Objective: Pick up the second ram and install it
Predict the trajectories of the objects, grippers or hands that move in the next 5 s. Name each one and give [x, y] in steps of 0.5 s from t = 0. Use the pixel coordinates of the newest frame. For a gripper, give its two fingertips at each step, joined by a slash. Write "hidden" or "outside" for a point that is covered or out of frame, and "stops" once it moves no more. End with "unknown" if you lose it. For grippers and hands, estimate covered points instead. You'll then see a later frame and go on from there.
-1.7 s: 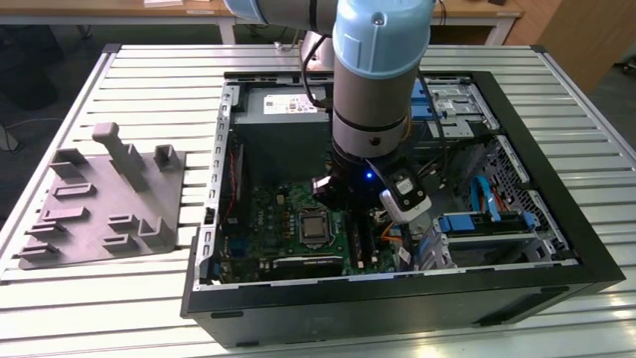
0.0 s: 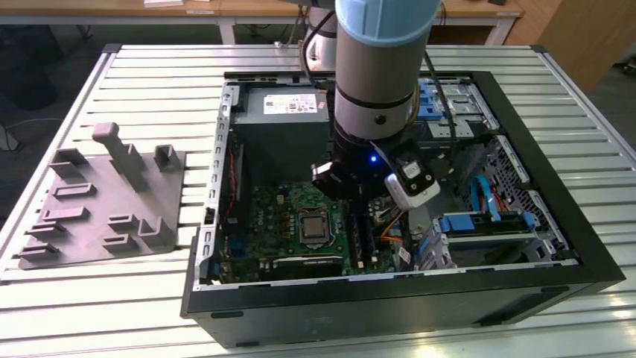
gripper: [367, 210]/[355, 211] [368, 206]/[356, 207] [364, 203]/[361, 204] [363, 202]/[363, 202] [363, 202]/[363, 202] [363, 202]/[363, 202] [362, 200]/[362, 200] [360, 194]/[360, 194] [357, 187]/[357, 187] stops

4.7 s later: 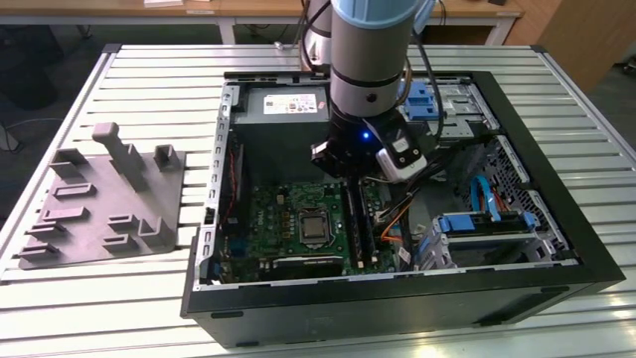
gripper: [356, 188]/[356, 188] [355, 191]/[355, 191] [355, 192]/[355, 192] [355, 193]/[355, 193] [355, 194]/[355, 194] [355, 191]/[355, 191] [356, 192]/[355, 192] [356, 195]/[356, 195] [357, 199]/[357, 199] [357, 202]/[357, 202] [358, 205]/[358, 205]

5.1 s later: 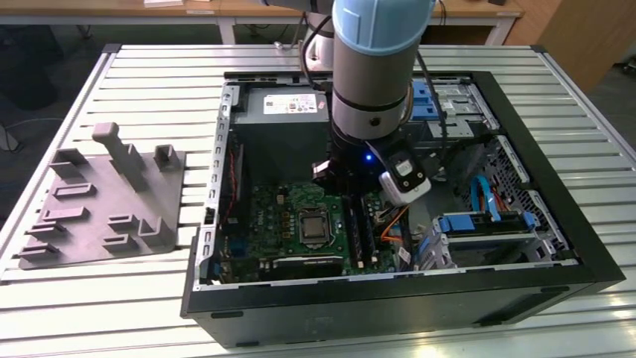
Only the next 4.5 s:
gripper: [358, 205]/[358, 205] [359, 209]/[358, 209] [359, 213]/[359, 213] [361, 223]/[361, 223] [363, 233]/[362, 233] [363, 239]/[363, 239] [363, 241]/[363, 241] [363, 240]/[363, 240] [364, 236]/[364, 236] [363, 225]/[362, 225]

